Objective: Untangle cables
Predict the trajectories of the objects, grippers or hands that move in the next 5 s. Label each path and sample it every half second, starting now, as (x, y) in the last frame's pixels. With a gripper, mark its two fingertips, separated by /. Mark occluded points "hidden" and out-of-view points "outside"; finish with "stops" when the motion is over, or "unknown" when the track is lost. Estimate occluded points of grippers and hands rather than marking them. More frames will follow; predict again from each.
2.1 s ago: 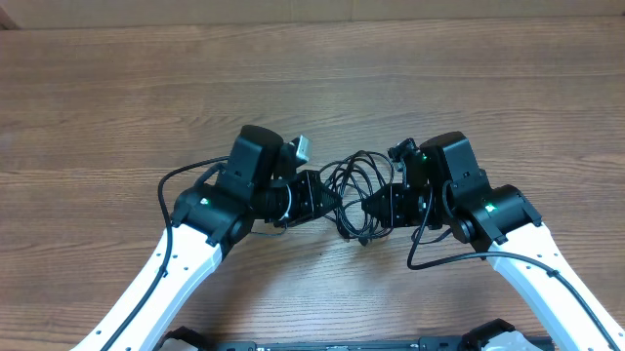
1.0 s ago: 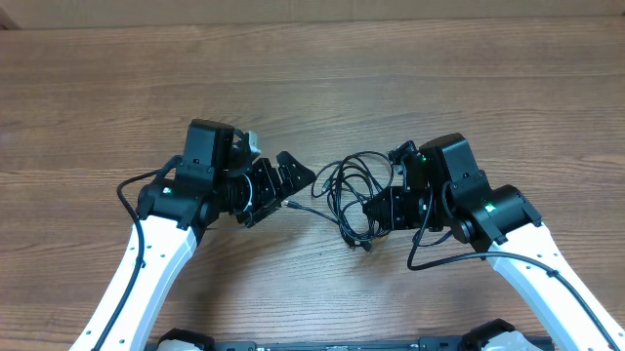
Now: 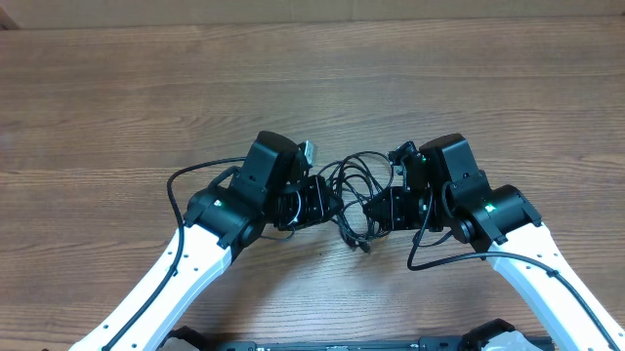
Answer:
thick black cable: (355, 202) (355, 202) (352, 203) (346, 208) (346, 208) (353, 198) (363, 220) (363, 220) (363, 220) (363, 220) (351, 213)
black cable with silver plugs: (350, 196) (350, 196) (342, 199) (329, 203) (329, 203) (325, 214) (321, 212) (321, 212) (321, 212) (321, 212) (310, 229)
thin black USB cable: (353, 206) (353, 206) (348, 208) (338, 216) (338, 216) (347, 212) (355, 223) (355, 223) (355, 223) (355, 223) (355, 239)
robot's left gripper: (340, 205)/(341, 205) (352, 196)/(352, 196) (322, 177)/(322, 176) (272, 191)/(283, 176) (247, 228)/(279, 207) (243, 232)/(281, 209) (243, 231)/(281, 207) (223, 231)/(265, 209) (193, 227)/(241, 210) (186, 228)/(235, 211) (186, 225)/(234, 209)
robot's right gripper: (368, 210)/(368, 210) (370, 210)/(370, 210) (371, 213)/(371, 213) (373, 213)/(373, 213) (371, 216)/(371, 216) (386, 139)/(407, 139) (401, 161)/(459, 167) (367, 166)/(419, 173) (346, 176)/(388, 185) (337, 191)/(374, 200) (327, 202)/(329, 202)

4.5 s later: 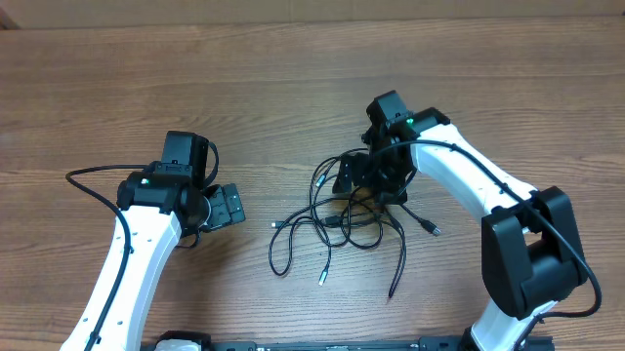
thick black cable: (363, 220) (351, 213) (343, 208) (333, 185) (359, 171) (382, 169) (385, 166) (388, 163) (383, 169) (382, 171) (376, 167)
black cable with silver plugs: (321, 212) (310, 229) (303, 240) (302, 238) (308, 228) (312, 223) stops
thin black USB cable: (355, 223) (355, 239) (355, 247) (338, 230) (335, 229) (343, 236) (346, 238) stops
robot's left gripper: (186, 228)/(235, 211) (186, 225)/(234, 209) (186, 225)/(234, 209) (186, 225)/(234, 209) (186, 225)/(234, 209) (186, 225)/(234, 208) (186, 225)/(234, 209) (186, 225)/(234, 209) (196, 206)/(243, 191) (318, 178)/(336, 213) (358, 207)/(358, 221)
robot's right gripper: (337, 191)/(374, 200) (327, 202)/(329, 202) (316, 203)/(316, 203) (316, 153)/(316, 153) (418, 92)/(418, 92) (455, 60)/(455, 60) outside (428, 57)/(428, 57) (424, 75)/(424, 75) (423, 76)/(423, 76) (417, 79)/(417, 79)

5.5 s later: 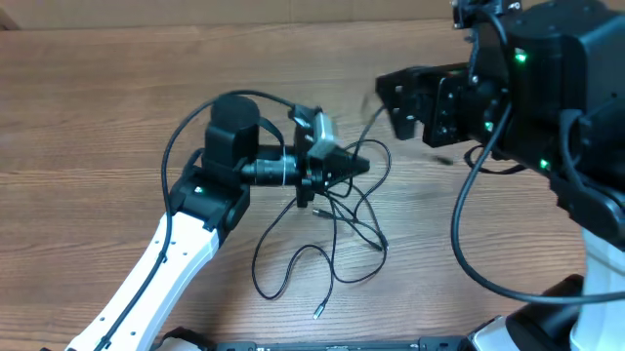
thick black cable: (367, 161) (286, 127) (283, 118) (300, 117) (309, 125) (328, 138) (395, 153) (490, 169) (584, 185) (607, 239) (615, 233)
thin black USB cable: (353, 237) (337, 217) (309, 205) (300, 199) (299, 199) (311, 202) (317, 213) (315, 228) (312, 242) stops
robot's left gripper: (368, 167)/(368, 167) (296, 82)/(296, 82) (271, 45)/(271, 45) (321, 73)/(321, 73) (327, 76)/(327, 76) (299, 88)/(305, 65) (275, 135)/(299, 114) (256, 166)/(293, 155) (220, 171)/(266, 159) stops
robot's right gripper: (383, 86)/(446, 78) (372, 99)/(439, 88) (332, 148)/(374, 99) (308, 149)/(332, 106) (317, 127)/(317, 126) (328, 119)/(328, 119) (406, 90)/(406, 90) (517, 35)/(517, 35) outside outside outside

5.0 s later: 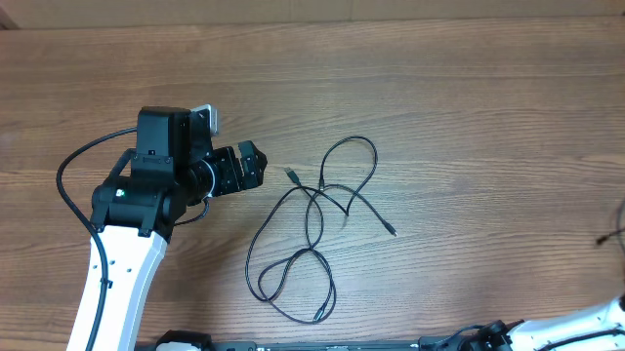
thick black cable: (615, 233) (605, 230) (596, 226) (596, 226) (596, 226) hidden (596, 226) stops
black cable with silver plugs: (307, 225) (307, 225) (307, 225) (307, 225) (307, 225) (307, 225) (307, 225) (309, 224) (315, 222) (320, 220) (348, 194)
thin black USB cable: (312, 242) (312, 242) (312, 242) (312, 242) (312, 242) (312, 242) (312, 242) (314, 242) (317, 242) (320, 243) (326, 239)
robot's left gripper: (218, 170)/(265, 159) (218, 170)/(265, 159) (218, 170)/(265, 159) (218, 170)/(265, 159) (218, 170)/(265, 159) (218, 170)/(265, 159) (218, 170)/(265, 159) (218, 170)/(265, 159) (211, 169)/(259, 157) (160, 168)/(214, 155) (156, 167)/(211, 155)
robot's right gripper: outside outside outside (541, 114)/(575, 151) (464, 125)/(517, 142) (376, 163)/(424, 154) (329, 203)/(367, 187) (299, 224)/(329, 199) (323, 224)/(323, 223) (368, 228)/(368, 228) (359, 124)/(359, 124)

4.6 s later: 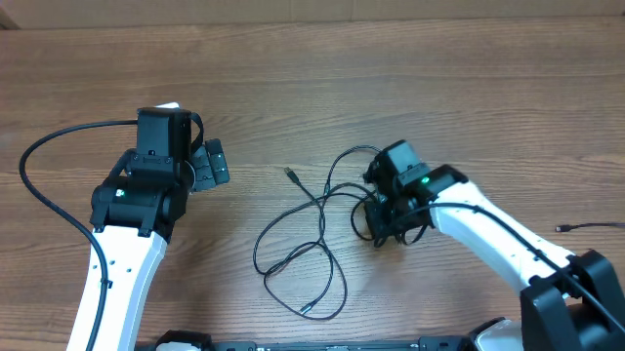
black cable with silver plugs: (321, 219) (355, 188) (388, 157) (418, 124) (457, 96) (570, 116) (591, 158) (594, 174) (587, 170) (580, 167) (578, 167)
thin black USB cable: (320, 243) (328, 238) (336, 233) (342, 229) stops
robot's right gripper: (373, 227)/(373, 227) (364, 101)/(364, 101) outside (438, 24)/(438, 24) outside outside outside outside outside (588, 97)/outside (476, 87)/(516, 107)

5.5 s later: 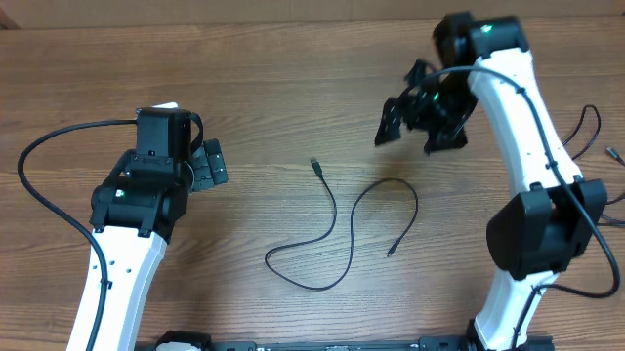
thin black USB cable: (342, 229) (342, 229) (342, 229) (342, 229) (341, 231) (348, 199) (360, 143) (396, 83) (499, 55) (574, 66) (584, 112)
robot's right gripper: (380, 147)/(424, 153) (336, 237)/(379, 220) (295, 295)/(325, 264) (295, 307)/(321, 276) (294, 312)/(314, 284) (308, 301)/(308, 301) (310, 197)/(310, 197) outside outside outside outside

